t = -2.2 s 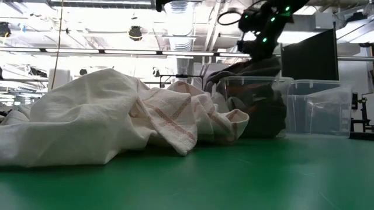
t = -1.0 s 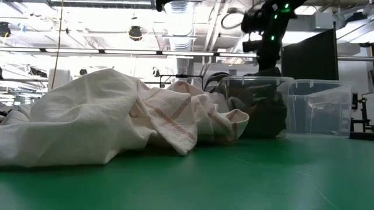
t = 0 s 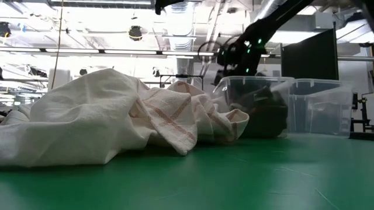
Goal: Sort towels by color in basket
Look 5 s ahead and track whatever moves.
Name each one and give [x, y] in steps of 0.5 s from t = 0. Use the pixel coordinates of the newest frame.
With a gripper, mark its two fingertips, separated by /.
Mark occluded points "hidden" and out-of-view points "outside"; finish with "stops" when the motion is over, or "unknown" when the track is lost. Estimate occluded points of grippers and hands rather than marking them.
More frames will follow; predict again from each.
dark grey towel: [250, 90] [249, 87] [249, 87] [250, 87] [256, 82] [258, 90] [256, 88] [255, 86] [256, 89] stops
robot's right gripper: [237, 113]/[236, 114] [241, 74]/[240, 75] [217, 67]/[217, 69] [217, 85]/[217, 85] [247, 70]/[247, 70] [255, 106]/[255, 107] [253, 94]/[253, 95] [243, 59]/[245, 61] [234, 79]/[233, 78] [258, 92]/[258, 92] [254, 107]/[254, 108]

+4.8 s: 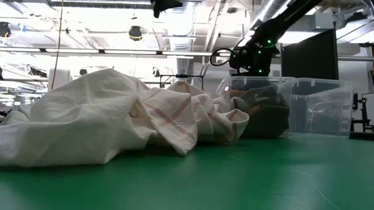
cream checked towel: [187, 117] [187, 117] [187, 117] [188, 117] [188, 117] [188, 117] [188, 117] [188, 117] [188, 118] [193, 107] [210, 77]
robot's left gripper: [183, 4]/outside [183, 7]/outside [183, 7]/outside [181, 12]/[184, 1] [181, 11]/[184, 1] [167, 44]/[168, 33] [122, 79]/[118, 66] [127, 75]/[117, 62] [143, 107]/[144, 101] [158, 102]/[159, 101] outside
robot's right gripper: [251, 114]/[251, 114] [250, 85]/[251, 86] [234, 60]/[238, 62] [255, 121]/[254, 120] [243, 60]/[247, 60] [237, 47]/[244, 53] [228, 32]/[233, 41] [220, 24]/[228, 36] [223, 7]/[230, 23] outside outside

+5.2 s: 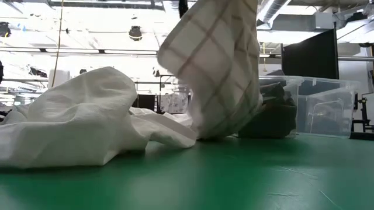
cream checked towel: [216, 65] [215, 65] [222, 61] [240, 53] [272, 46] [316, 30] [329, 29] [322, 44] [316, 56] [313, 60] [310, 65]
robot's right gripper: outside outside outside outside outside outside outside outside outside [292, 7]/[293, 7] outside

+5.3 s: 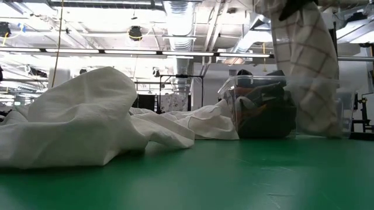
dark grey towel: [263, 88] [263, 88] [263, 88] [263, 88] [258, 88] [238, 86] stops
clear bin of dark towels: [262, 107] [262, 107] [262, 107] [262, 107] [257, 107] [237, 106] stops
clear plastic bin: [321, 107] [321, 107] [321, 107] [321, 107] [317, 107] [304, 106] [310, 105] [312, 106] stops
cream checked towel: [308, 67] [314, 77] [319, 87] [319, 99] [316, 106] [306, 109] [312, 109] stops
plain white towel: [84, 124] [84, 124] [84, 124] [84, 124] [84, 124] [84, 124] [84, 124] [84, 124] [84, 124] [83, 126] [94, 132]
white towel with dark trim: [190, 122] [190, 122] [190, 122] [190, 122] [187, 122] [174, 121] stops
robot's left gripper: outside outside outside outside outside outside outside outside [137, 43]/[142, 32] [82, 85]/[47, 64] [103, 131]/[77, 126]
robot's right gripper: [279, 21]/[279, 21] [289, 40]/[289, 40] [293, 64]/[293, 64] [292, 88]/[293, 88] [295, 106]/[296, 106] [282, 108]/[283, 108] [289, 111]/[294, 113] [284, 89]/[294, 93] [255, 41]/[263, 49] [249, 3]/[254, 15] outside

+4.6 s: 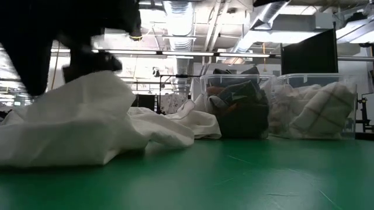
plain white towel: [83, 126] [99, 131] [140, 96] [171, 58] [192, 32] [193, 3] [217, 2] [273, 12] [304, 38] [317, 73] [313, 81]
robot's left gripper: [77, 112]/[39, 101] [106, 129]/[90, 125] [158, 44]/[158, 44] outside outside outside outside outside outside outside outside
robot's right gripper: outside/[254, 7] outside outside outside outside outside outside outside [304, 31]/[305, 30] [289, 67]/[290, 67] [270, 76]/[271, 77]

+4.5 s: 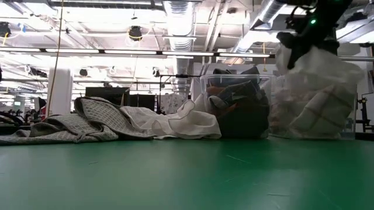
dark grey towel: [238, 86] [234, 86] [230, 86] [226, 86] stops
clear bin of dark towels: [237, 106] [233, 106] [228, 106] [224, 106] stops
clear plastic bin: [313, 107] [309, 106] [305, 106] [303, 105] [307, 104] [311, 104] stops
plain white towel: [317, 73] [313, 81] [308, 89] [306, 95] [309, 94] stops
white towel with dark trim: [174, 121] [171, 121] [168, 121] [165, 121] [164, 121] [164, 121] [165, 121] [166, 121] stops
grey waffle towel: [109, 118] [108, 118] [107, 118] [106, 118] [106, 118] [106, 118] [111, 112] [134, 78] [158, 44] [179, 18] [191, 21]
robot's left gripper: outside outside outside outside outside [128, 28]/[136, 21] [119, 91]/[127, 90] [123, 126]/[125, 129] [165, 44]/[165, 44] outside outside
robot's right gripper: [289, 67]/[290, 67] [270, 76]/[271, 77] [292, 108]/[293, 108] [297, 131]/[298, 129] [299, 118]/[302, 115] [286, 71]/[293, 72] [274, 16]/[281, 27] outside/[275, 13] outside/[278, 13] outside outside

